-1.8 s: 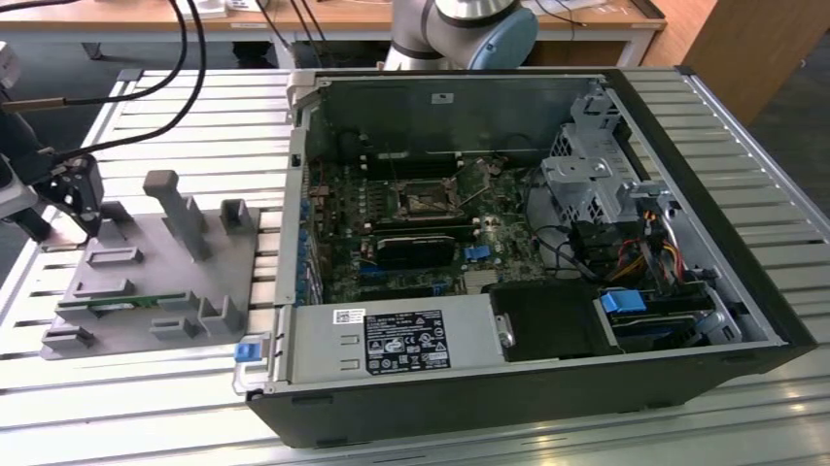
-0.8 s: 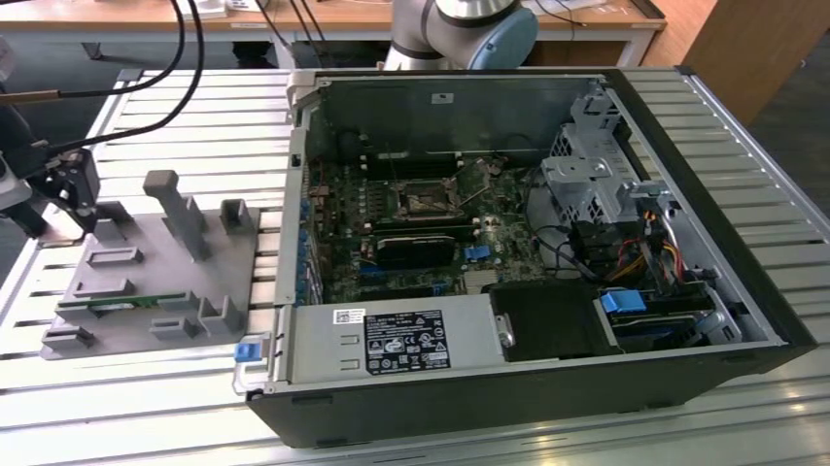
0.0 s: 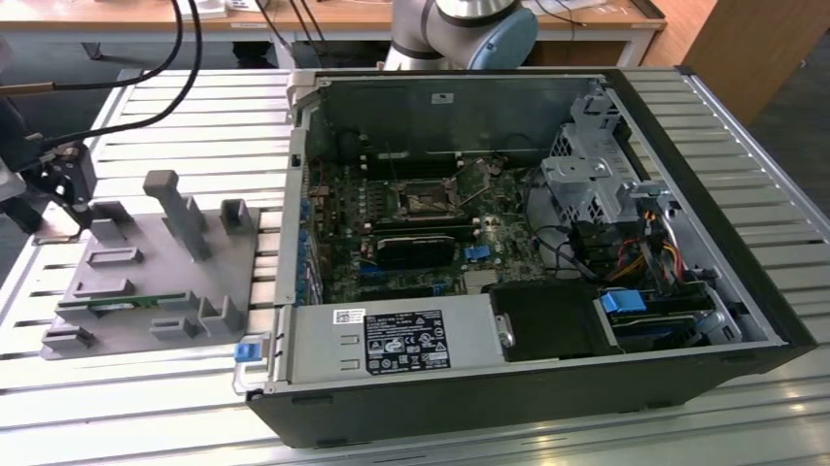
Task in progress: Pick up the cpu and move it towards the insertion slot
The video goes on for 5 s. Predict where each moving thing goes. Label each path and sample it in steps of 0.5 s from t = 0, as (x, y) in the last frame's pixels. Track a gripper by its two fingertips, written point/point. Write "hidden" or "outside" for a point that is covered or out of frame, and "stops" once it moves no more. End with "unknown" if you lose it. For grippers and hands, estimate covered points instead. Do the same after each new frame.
square metallic CPU chip: (56, 224) (53, 222) (51, 220) (49, 218) (47, 217) (45, 214) (42, 211) (38, 207) (35, 203) (31, 198) (27, 193)
gripper: (83, 222)/(37, 225) (81, 219)/(35, 223) (79, 217)/(33, 221) (77, 215)/(31, 219) (75, 213)/(29, 217) (73, 211)/(26, 214) (71, 208)/(23, 212) (67, 204)/(19, 208) (64, 200)/(15, 204) (60, 195)/(11, 199) (56, 190)/(6, 194)

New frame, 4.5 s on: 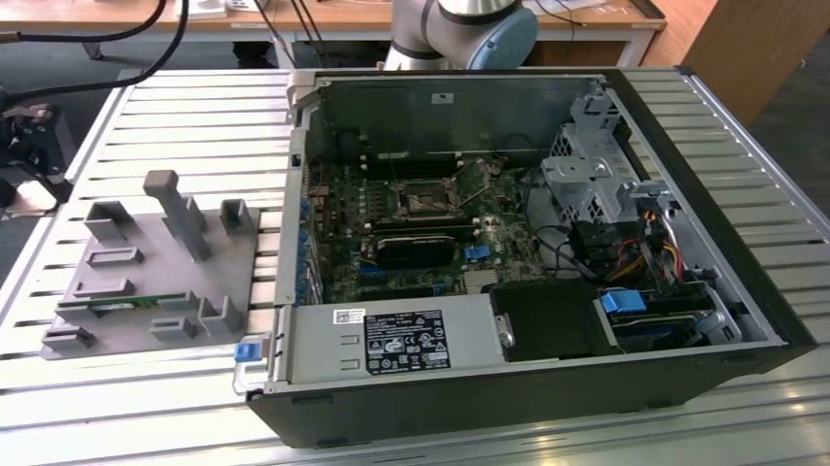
square metallic CPU chip: (31, 198) (27, 193) (23, 189) (19, 184) (16, 179) (12, 175) (8, 170) (5, 165) (5, 163) stops
gripper: (60, 195)/(11, 199) (56, 190)/(6, 194) (52, 185)/(1, 189) (48, 180)/outside (44, 176)/outside (40, 171)/outside (37, 167)/outside (33, 162)/outside (32, 160)/outside (36, 159)/outside (42, 159)/outside

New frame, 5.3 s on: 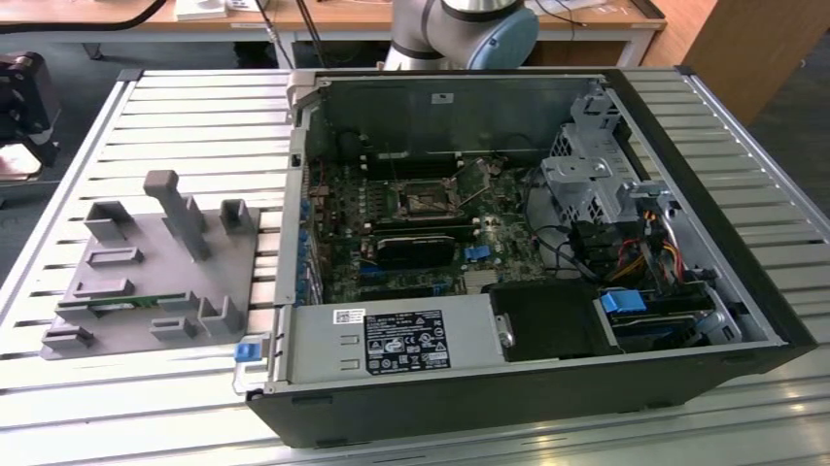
square metallic CPU chip: (16, 162) (23, 161) (30, 160) (38, 160) (45, 160) (54, 160) (63, 160) (73, 159) (84, 158) (93, 158) (102, 158)
gripper: (46, 159)/outside (52, 158)/outside (58, 158)/(5, 162) (66, 158)/(12, 161) (73, 157)/(20, 161) (81, 157)/(28, 161) (89, 157)/(37, 160) (99, 155)/(47, 159) (111, 154)/(59, 158) (122, 153)/(70, 157) (129, 153)/(78, 156)

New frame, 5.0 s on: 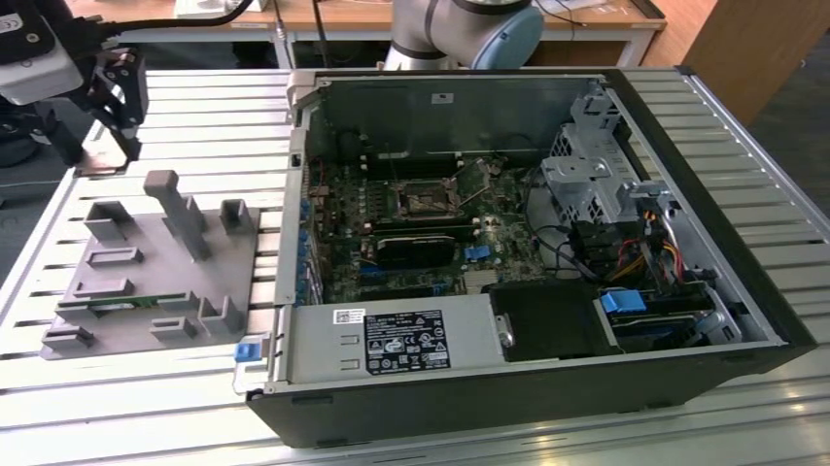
square metallic CPU chip: (102, 158) (110, 157) (118, 157) (126, 156) (132, 155) (140, 155) (147, 154) (154, 154) (160, 154) (167, 153) (174, 153)
gripper: (129, 153)/(78, 156) (136, 152)/(85, 156) (144, 152)/(93, 155) (153, 151)/(103, 155) (160, 151)/(110, 154) (167, 150)/(117, 154) (174, 150)/(124, 153) (180, 150)/(131, 153) (187, 149)/(138, 153) (193, 149)/(144, 152) (199, 149)/(150, 152)

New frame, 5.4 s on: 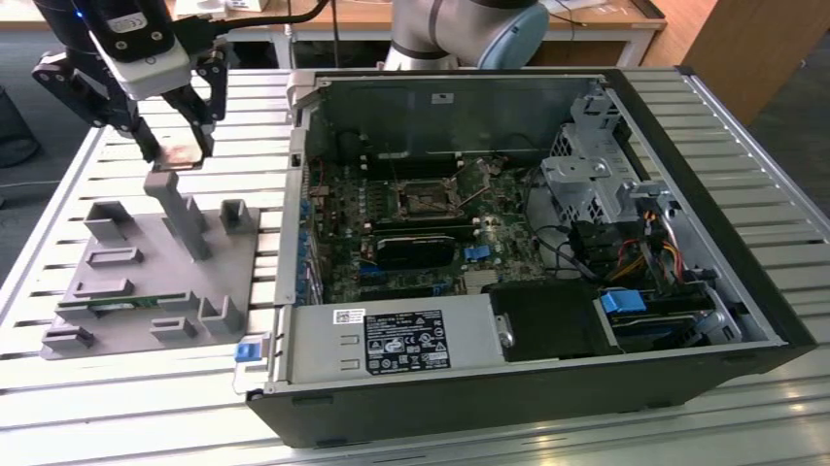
square metallic CPU chip: (179, 153) (185, 153) (194, 153) (202, 152) (211, 151) (221, 151) (231, 150) (240, 150) (250, 150) (259, 149) (270, 149)
gripper: (204, 149)/(155, 152) (210, 149)/(161, 152) (217, 148)/(169, 151) (226, 148)/(178, 151) (235, 148)/(187, 151) (245, 147)/(198, 150) (256, 147)/(209, 150) (265, 147)/(218, 150) (275, 146)/(228, 149) (284, 146)/(238, 149) (294, 146)/(247, 149)

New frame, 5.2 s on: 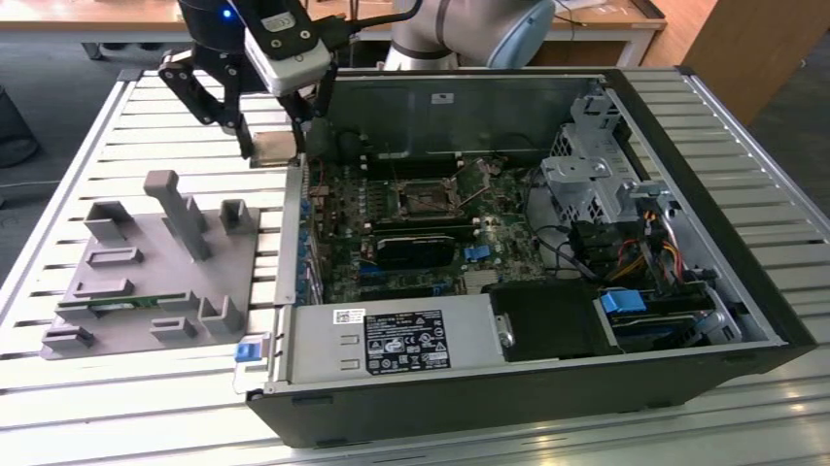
square metallic CPU chip: (274, 149) (283, 148) (292, 147) (301, 146) (309, 145) (317, 144) (323, 142) (328, 140) (332, 137) (337, 135) (340, 133)
gripper: (297, 146)/(251, 149) (307, 145)/(261, 148) (316, 145)/(270, 148) (325, 145)/(280, 148) (333, 144)/(288, 147) (340, 142)/(296, 145) (348, 140)/(304, 143) (354, 139)/(310, 141) (357, 136)/(313, 138) (360, 133)/(317, 135) (364, 130)/(321, 132)

